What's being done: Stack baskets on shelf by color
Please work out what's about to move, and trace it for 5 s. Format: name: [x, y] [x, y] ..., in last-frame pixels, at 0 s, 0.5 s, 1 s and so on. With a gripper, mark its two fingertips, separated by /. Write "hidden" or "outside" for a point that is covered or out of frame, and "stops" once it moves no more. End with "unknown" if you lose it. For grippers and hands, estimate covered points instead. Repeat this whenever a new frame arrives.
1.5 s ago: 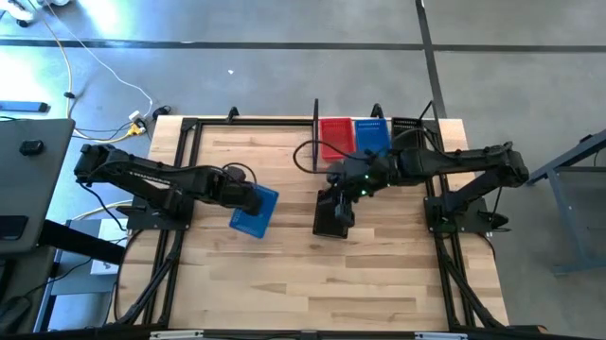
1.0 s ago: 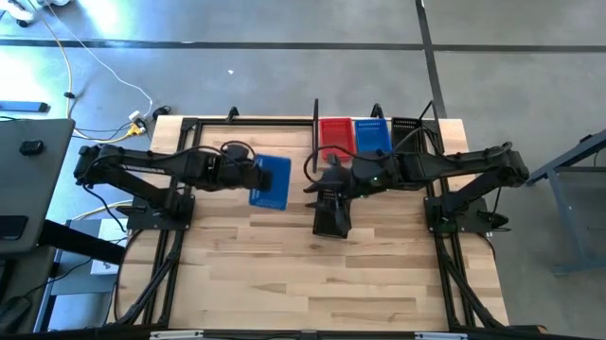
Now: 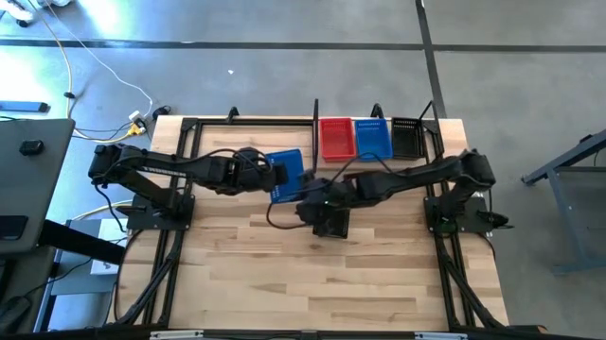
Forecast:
blue plastic basket: [285, 176] [288, 177] [292, 177] [304, 183] [317, 184] [337, 168] [358, 148] [375, 132] stops
robot's left gripper: [272, 171]/[272, 171] [274, 174]/[274, 174] [278, 173]/[278, 173] [277, 176]/[281, 177] [280, 175]/[285, 178] [286, 158]/[291, 161] [281, 141]/[286, 144] [281, 136]/[286, 139] stops
robot's right gripper: [295, 212]/[292, 202] [296, 203]/[294, 194] [299, 199]/[299, 199] [304, 204]/[304, 204] [315, 209]/[315, 209] [336, 193]/[336, 193] [362, 165]/[362, 165] [376, 154]/[376, 154] stops

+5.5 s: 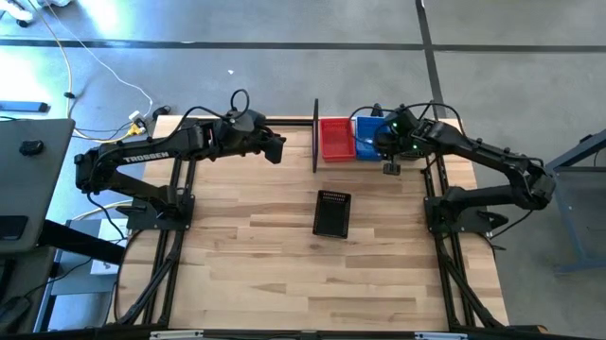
black plastic basket: [332, 213] [332, 213] [332, 213] [332, 213] [332, 213] [332, 213] [333, 213] [337, 213] [347, 213] [364, 188] [392, 152]
robot's left gripper: [280, 136]/[285, 138] [281, 135]/[285, 139] [274, 132]/[279, 136] [266, 148]/[270, 152] [261, 154]/[265, 159] [262, 156]/[266, 161] [262, 156]/[265, 161] [262, 155]/[266, 160] stops
robot's right gripper: [374, 152]/[375, 146] [372, 158]/[374, 153] [355, 193]/[356, 188] [336, 219]/[336, 213] [329, 237]/[330, 231] [329, 239]/[331, 233] [332, 241]/[333, 234] [335, 238]/[336, 237] [346, 236]/[346, 236] [365, 210]/[365, 210] [391, 175]/[391, 175]

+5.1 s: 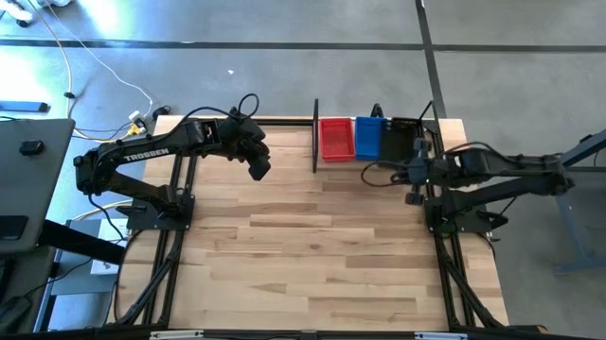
black plastic basket: [398, 144] [408, 135] [411, 130] [410, 133] [408, 133] stops
robot's left gripper: [265, 152]/[269, 157] [264, 150]/[268, 155] [264, 150]/[268, 155] [264, 149]/[268, 154] [264, 149]/[268, 154] [264, 148]/[268, 153] [266, 147]/[270, 151] [266, 151]/[270, 156] [256, 161]/[258, 167] [243, 173]/[244, 178] [240, 182]/[240, 187]
robot's right gripper: [397, 170]/[397, 170] [414, 157]/[414, 157] [416, 151]/[416, 151] [414, 150]/[414, 150] [411, 148]/[411, 148] [411, 150]/[411, 147] [412, 152]/[413, 147] [393, 159]/[395, 155] [372, 154]/[375, 150] [361, 144]/[363, 140] [358, 131]/[361, 128]

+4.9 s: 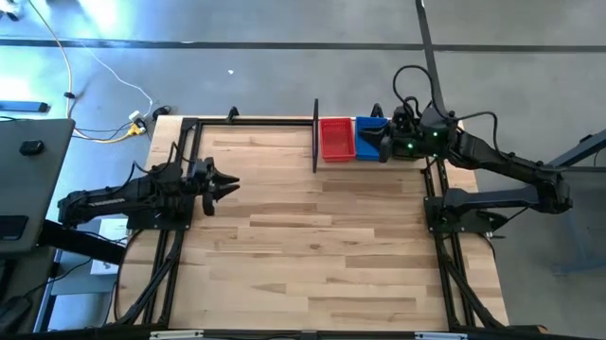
robot's right gripper: [358, 133]/[360, 130] [376, 125]/[378, 121] [388, 147]/[390, 141] [383, 163]/[384, 157] [386, 172]/[387, 166] [379, 179]/[380, 175] stops

